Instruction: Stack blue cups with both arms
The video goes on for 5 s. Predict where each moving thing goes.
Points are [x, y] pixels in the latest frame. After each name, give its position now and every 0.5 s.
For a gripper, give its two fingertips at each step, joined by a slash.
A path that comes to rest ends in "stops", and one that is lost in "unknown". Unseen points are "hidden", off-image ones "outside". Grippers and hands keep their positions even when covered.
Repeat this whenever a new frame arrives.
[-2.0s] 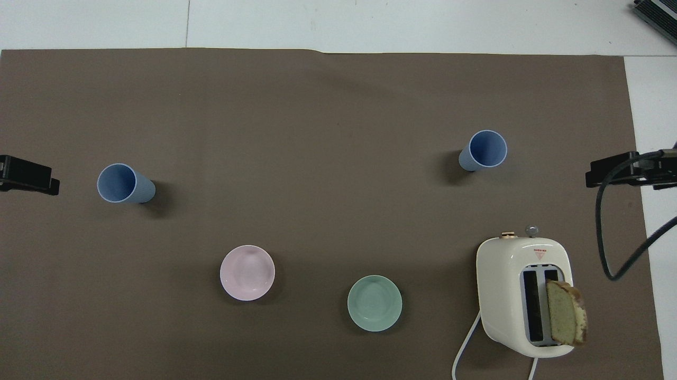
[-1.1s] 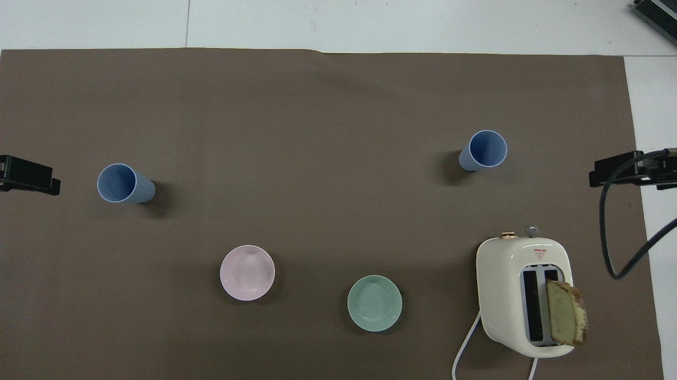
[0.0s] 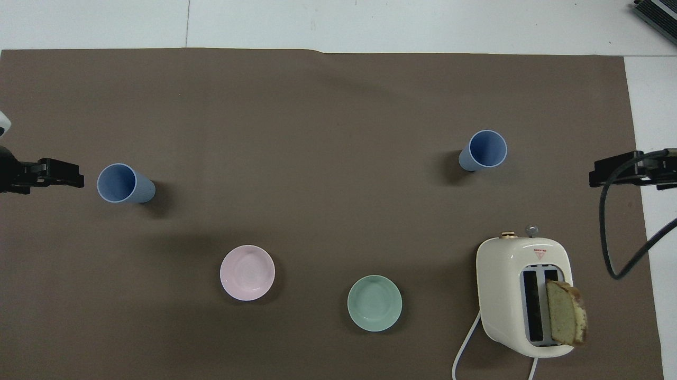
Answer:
blue cup: [126, 184] [126, 184] [125, 184] [125, 183] [124, 170] [166, 141] [263, 152] [307, 167] [324, 176] [330, 181] [328, 182]
robot's left gripper: [77, 181]/[26, 187] [88, 178]/[44, 187] [106, 173]/[67, 185] [117, 182]/[92, 191] [104, 176]/[103, 177] [142, 147]/[141, 147] [251, 163]/[250, 164] [292, 173]/[291, 174] [312, 184]/[310, 185] [316, 182]/[305, 189] [299, 159]/[262, 180]
robot's right gripper: [659, 184]/[596, 182] [659, 184]/[596, 182] [659, 184]/[596, 182] [659, 184]/[596, 182] [659, 185]/[596, 182] [662, 185]/[598, 182] [646, 172]/[585, 170] [607, 132]/[553, 130] [560, 110]/[514, 110] [532, 128]/[491, 129] [523, 151]/[485, 153]

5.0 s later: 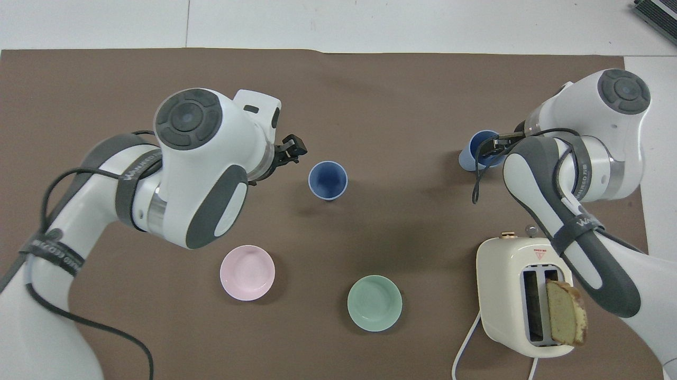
blue cup: [483, 151] [483, 151] [489, 145] [434, 144] [353, 164] [331, 171] [323, 177] stops
robot's left gripper: [294, 158]/[256, 179] [176, 154]/[129, 173] [88, 180]/[38, 185] [52, 186]/outside [32, 187]/outside stops
robot's right gripper: [523, 152]/[486, 154] [513, 157]/[492, 158] [507, 148]/[505, 148] [472, 140]/[469, 141] [378, 165]/[375, 165] [354, 176]/[351, 176] [348, 181]/[346, 181] [350, 187]/[348, 187] [357, 181]/[343, 179] [397, 164]/[352, 155] [510, 156]/[457, 143]

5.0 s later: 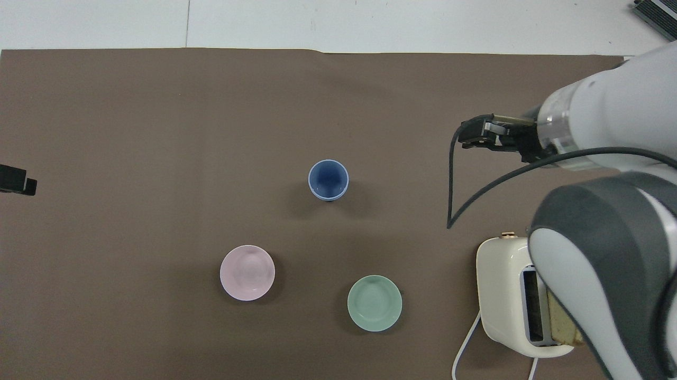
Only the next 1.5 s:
robot's right gripper: [520, 156]/[466, 144] [578, 157]/[519, 150] [619, 173]/[558, 169] [623, 187]/[560, 184]

